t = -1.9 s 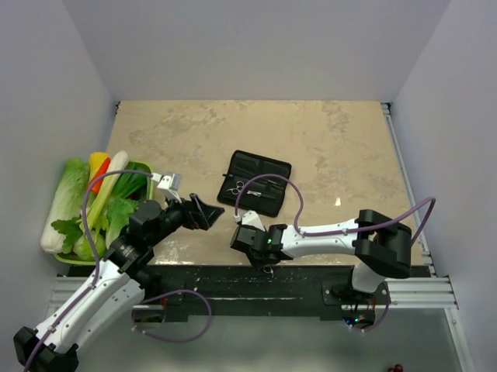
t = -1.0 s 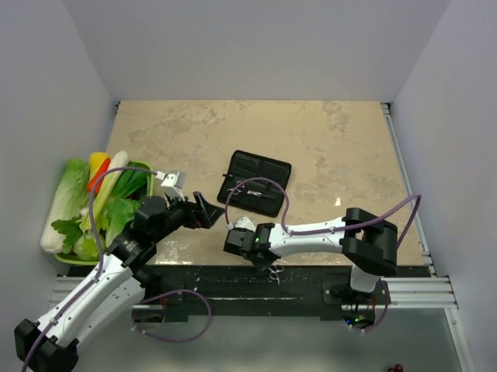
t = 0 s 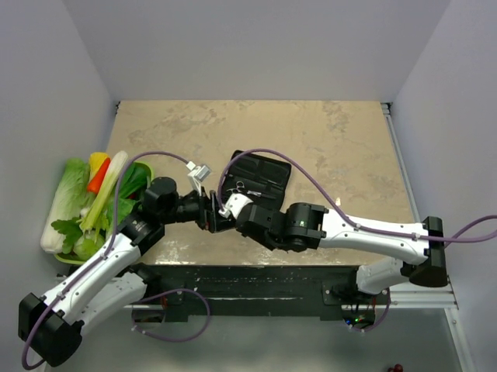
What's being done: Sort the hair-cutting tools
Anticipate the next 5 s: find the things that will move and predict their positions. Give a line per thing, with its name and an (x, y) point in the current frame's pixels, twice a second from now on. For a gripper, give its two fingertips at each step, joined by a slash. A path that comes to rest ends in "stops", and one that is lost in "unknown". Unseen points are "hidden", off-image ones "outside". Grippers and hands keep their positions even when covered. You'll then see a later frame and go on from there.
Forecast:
robot's left gripper: (230, 217)/(241, 223) (233, 223)/(238, 226) (230, 227)/(236, 231) (229, 231)/(232, 233) (230, 233)/(231, 234) (230, 234)/(231, 234) (227, 233)/(228, 233) (224, 233)/(224, 234) (225, 230)/(225, 230) stops
robot's right gripper: (265, 233)/(266, 230) (255, 238)/(256, 235) (250, 240)/(251, 237) (248, 234)/(249, 230) (246, 234)/(247, 231) (244, 239)/(247, 228) (255, 228)/(270, 201) (254, 219)/(271, 191) (255, 244)/(262, 220) (244, 245)/(251, 222) (246, 239)/(252, 222)

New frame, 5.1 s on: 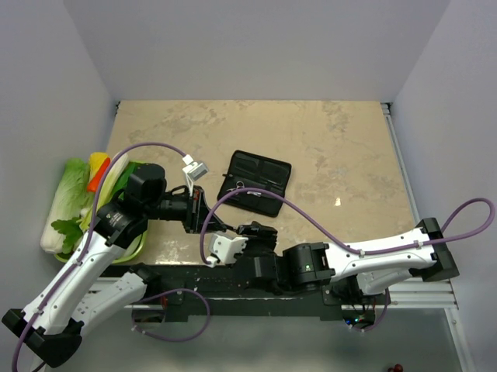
silver scissors: (238, 231) (239, 232) (239, 232) (240, 232) (242, 235) (243, 235) (245, 229) hidden (275, 220) stops
robot's left gripper: (226, 228)/(226, 228) (226, 228)/(226, 228) (226, 228)/(226, 228) (226, 228)/(226, 228) (226, 229)/(226, 229) (225, 229)/(226, 229) (218, 209)/(231, 219) (204, 180)/(228, 184) (215, 170)/(239, 169) (216, 190)/(238, 188) (217, 187)/(239, 186)
robot's right gripper: (246, 238)/(252, 222) (240, 243)/(246, 226) (238, 241)/(245, 224) (241, 240)/(247, 227) (244, 239)/(247, 230) (243, 239)/(247, 232) (254, 228)/(257, 222) (269, 194)/(273, 187) (278, 186)/(282, 180) (274, 215)/(283, 205) (270, 216)/(281, 209)

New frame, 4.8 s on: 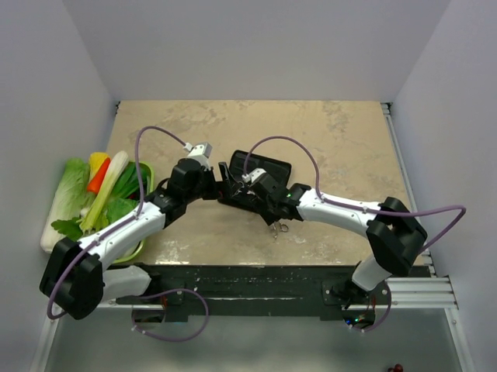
silver scissors: (275, 220) (275, 220) (275, 220) (276, 220) (282, 221) (275, 208) (280, 211) (276, 220) (275, 224) (269, 222) (268, 220)
robot's left gripper: (216, 187)/(239, 186) (218, 186)/(240, 186) (219, 187)/(241, 186) (220, 186)/(241, 185) (220, 186)/(242, 185) (224, 189)/(246, 188) (227, 191)/(248, 190) (218, 190)/(238, 185) (216, 188)/(236, 182) stops
robot's right gripper: (269, 216)/(279, 207) (269, 221)/(282, 214) (271, 222)/(281, 218) (273, 221)/(279, 219) (280, 224)/(285, 222) (274, 206)/(278, 203) (281, 213)/(284, 209) (276, 223)/(279, 219) (276, 231)/(278, 226) (270, 228)/(272, 224) (269, 225)/(271, 220)

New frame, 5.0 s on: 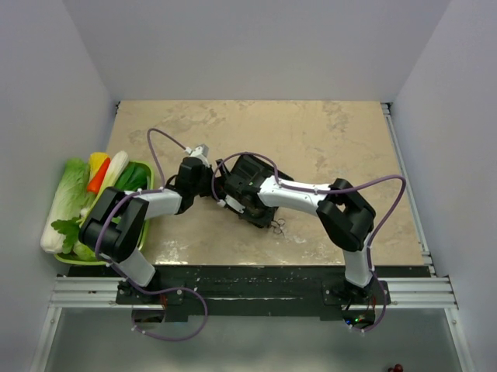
silver scissors: (268, 219) (265, 217) (262, 217) (253, 214) (249, 214) stops
robot's left gripper: (217, 187)/(236, 181) (214, 185)/(234, 179) (214, 183)/(233, 177) (213, 182)/(232, 176) (198, 175)/(219, 167) (190, 175)/(212, 169) (193, 181)/(215, 179) (194, 186)/(215, 185) stops
robot's right gripper: (269, 224)/(271, 220) (266, 222)/(268, 217) (262, 222)/(264, 218) (251, 217)/(253, 213) (246, 216)/(248, 212) (247, 220)/(249, 215) (249, 221)/(251, 217) (250, 221)/(252, 217) (247, 220)/(249, 216) stops

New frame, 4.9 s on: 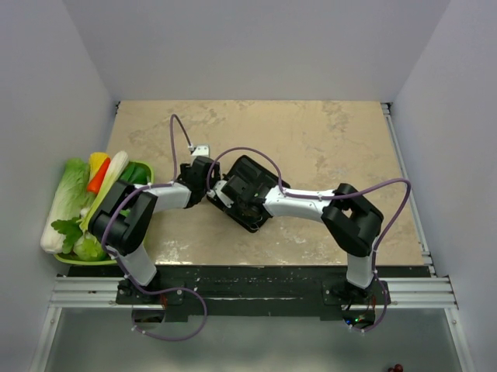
robot's left gripper: (195, 185)/(216, 185) (197, 185)/(217, 185) (203, 183)/(223, 183) (206, 183)/(225, 183) (212, 185)/(231, 186) stops
robot's right gripper: (244, 220)/(247, 216) (242, 220)/(245, 216) (236, 218)/(239, 212) (232, 214)/(239, 204) (250, 223)/(253, 219) (266, 223)/(266, 222) (252, 211)/(252, 211) (255, 218)/(255, 218) (250, 219)/(250, 219) (248, 217)/(248, 217) (254, 200)/(264, 192)

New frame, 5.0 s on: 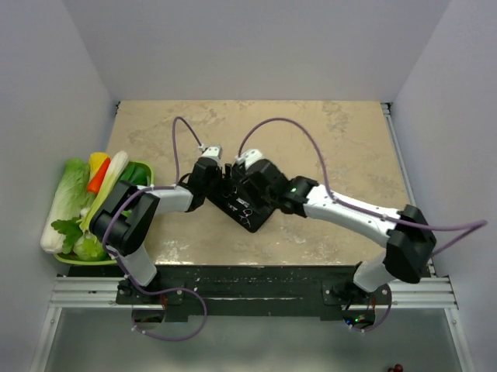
silver scissors: (239, 212) (239, 212) (238, 214) (236, 218) (235, 222) (235, 225) (235, 226) hidden hidden hidden hidden
black zippered tool case: (248, 194) (248, 194) (247, 196) (244, 200) (241, 204) (236, 211) (235, 217) (232, 220) (232, 219) (231, 222) (231, 226)
robot's left gripper: (214, 185)/(233, 186) (215, 185)/(233, 186) (216, 186)/(234, 187) (216, 186)/(234, 187) (214, 189)/(232, 190) (196, 193)/(218, 191) (192, 197)/(215, 193) (206, 186)/(229, 184) (223, 180)/(244, 181) (221, 189)/(241, 190) (214, 200)/(235, 199)
robot's right gripper: (256, 196)/(268, 188) (302, 169)/(302, 169) (281, 177)/(281, 177) (275, 184)/(275, 184) (262, 187)/(262, 187) (251, 197)/(251, 197) (248, 220)/(248, 220) (251, 230)/(251, 230) (251, 231)/(251, 231) (250, 236)/(250, 236) (253, 230)/(253, 230)

